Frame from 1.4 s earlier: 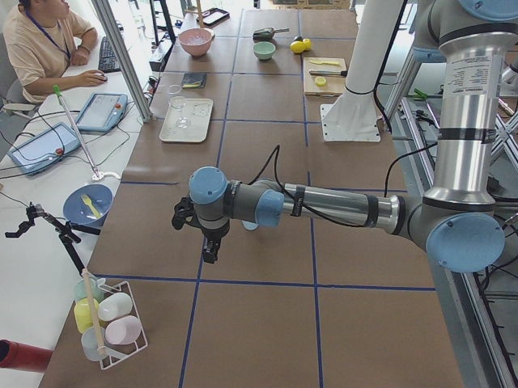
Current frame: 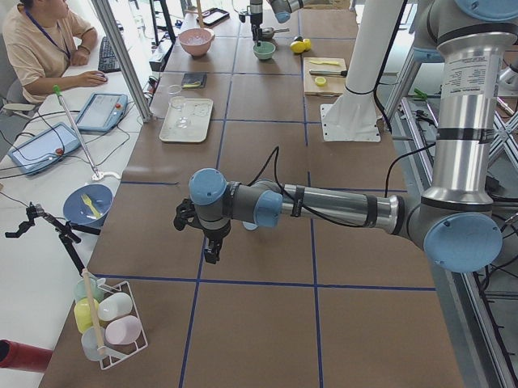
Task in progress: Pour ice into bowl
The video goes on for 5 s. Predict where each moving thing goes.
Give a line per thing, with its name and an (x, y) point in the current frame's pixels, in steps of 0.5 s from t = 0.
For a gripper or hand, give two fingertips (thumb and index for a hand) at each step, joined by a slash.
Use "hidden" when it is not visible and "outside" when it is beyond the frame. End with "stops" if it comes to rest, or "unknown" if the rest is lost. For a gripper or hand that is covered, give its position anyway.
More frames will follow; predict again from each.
green bowl: (264, 50) (263, 51) (259, 57) (248, 79) (237, 100) (243, 118) (248, 136) (252, 147) stops
robot's left gripper: (216, 259)/(225, 233) (216, 258)/(226, 232) (216, 258)/(226, 232) (216, 258)/(226, 232) (217, 257)/(227, 232) (218, 257)/(228, 232) (219, 256)/(228, 231) (215, 250)/(226, 226) (208, 243)/(222, 220) (197, 231)/(214, 210) (187, 211)/(204, 192)
robot's right gripper: (258, 46)/(254, 41) (257, 48)/(255, 45) (252, 49)/(252, 49) (240, 73)/(240, 73) (236, 110)/(237, 110) (249, 136)/(249, 136) (251, 137)/(252, 132) (241, 94)/(240, 84) (230, 43)/(225, 35) (243, 15)/(238, 9) (247, 13)/(244, 7)

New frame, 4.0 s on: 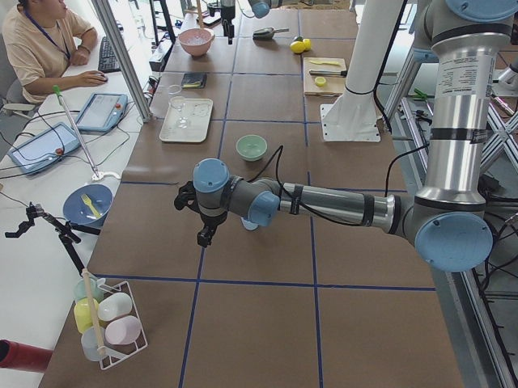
hand on the left: (100, 74)/(108, 78) (100, 74)/(108, 78) (100, 73)/(108, 77) (101, 73)/(108, 77) (101, 73)/(108, 76) (101, 73)/(108, 76) (100, 73)/(108, 75) (83, 59)/(86, 55) (41, 16)/(36, 8) stops
robot's left gripper: (208, 242)/(222, 220) (196, 230)/(212, 209) (187, 210)/(205, 191) (220, 207)/(231, 188) (247, 214)/(255, 195) (252, 218)/(259, 200) (258, 223)/(265, 204) (255, 227)/(261, 208) (251, 226)/(257, 207) (245, 227)/(250, 209) (243, 229)/(248, 211)
robot's right gripper: (230, 40)/(225, 33) (244, 15)/(239, 9) (247, 13)/(244, 7) stops

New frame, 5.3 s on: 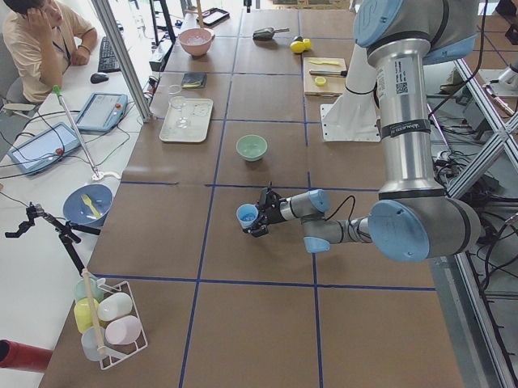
light blue cup: (248, 217) (247, 213) (245, 209) (244, 205) (243, 192) (241, 180) (237, 169) (230, 160) (233, 156) (238, 154) (242, 152)
hand on the left: (41, 16)/(36, 8) (42, 16)/(37, 8) (42, 16)/(37, 8) (43, 16)/(38, 7) (45, 16)/(40, 8) (48, 16)/(43, 8) (50, 16)/(46, 8) (53, 16)/(51, 7) stops
robot's left gripper: (243, 230)/(247, 212) (242, 229)/(246, 212) (242, 225)/(245, 212) (240, 216)/(244, 203) (237, 197)/(243, 186) (233, 183)/(240, 172) (226, 175)/(235, 168) (219, 162)/(228, 161) (225, 149)/(233, 155) (233, 145)/(239, 156) (235, 145)/(239, 158)

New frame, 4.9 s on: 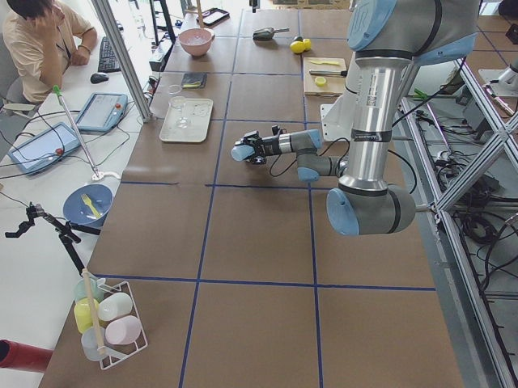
light blue cup: (242, 152) (243, 151) (243, 151) (244, 147) (247, 137) (254, 121) (262, 106) (261, 106) (258, 119) (254, 137) (245, 167)
robot's left gripper: (235, 145)/(239, 158) (236, 144)/(239, 158) (237, 143)/(240, 157) (237, 140)/(240, 154) (241, 129)/(244, 141) (247, 120)/(255, 124) (250, 113)/(260, 107) (252, 114)/(260, 102) (252, 120)/(259, 108) (246, 148)/(253, 137) (231, 186)/(237, 173)

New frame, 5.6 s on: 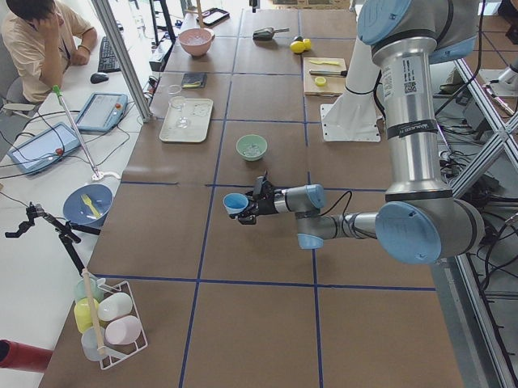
light blue cup: (236, 205) (240, 212) (244, 217) (247, 217) (248, 217) (248, 217) (248, 217) hidden hidden hidden hidden
hand on the left: (55, 22)/(53, 14) (59, 25)/(63, 16) (61, 26)/(69, 18) (60, 25)/(65, 17) (59, 25)/(63, 17) (59, 26)/(62, 18) (58, 26)/(61, 19) (53, 23)/(52, 15) (47, 20)/(43, 12) stops
robot's left gripper: (228, 220)/(232, 206) (230, 230)/(233, 215) (239, 227)/(242, 213) (242, 228)/(245, 211) (243, 221)/(249, 203) (240, 220)/(248, 201) (227, 218)/(239, 201) (215, 237)/(232, 222) (202, 269)/(218, 247) (200, 284)/(213, 258) (217, 278)/(226, 250)
robot's right gripper: (253, 13)/(250, 7) (253, 13)/(250, 7) (254, 13)/(251, 7) (254, 13)/(251, 7) (254, 13)/(251, 7) (254, 13)/(251, 7) (254, 13)/(250, 7) (253, 13)/(250, 7) (252, 12)/(249, 6) (249, 14)/(246, 9) (247, 32)/(245, 27)

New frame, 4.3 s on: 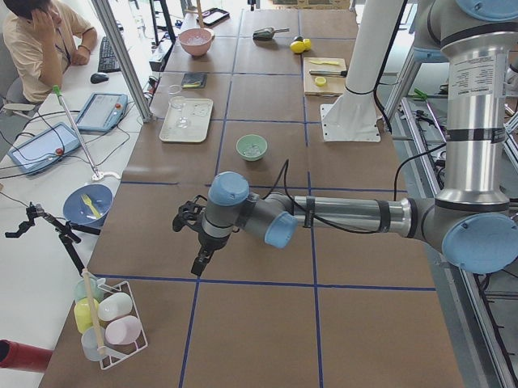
green bowl: (252, 147) (252, 147) (252, 147) (252, 147) (252, 147) (251, 146) (247, 137) (243, 127) (240, 110) (244, 67) (250, 54)
robot's left gripper: (195, 278)/(209, 253) (211, 282)/(222, 255) (222, 280)/(230, 251) (223, 282)/(231, 253) stops
robot's right gripper: (251, 12)/(248, 6) (247, 24)/(244, 19) (248, 55)/(248, 49) (247, 91)/(247, 83) (242, 125)/(243, 117) (247, 138)/(248, 129) (249, 140)/(250, 137) (244, 130)/(244, 129) (237, 94)/(237, 94) (238, 59)/(237, 59) (255, 46)/(254, 46)

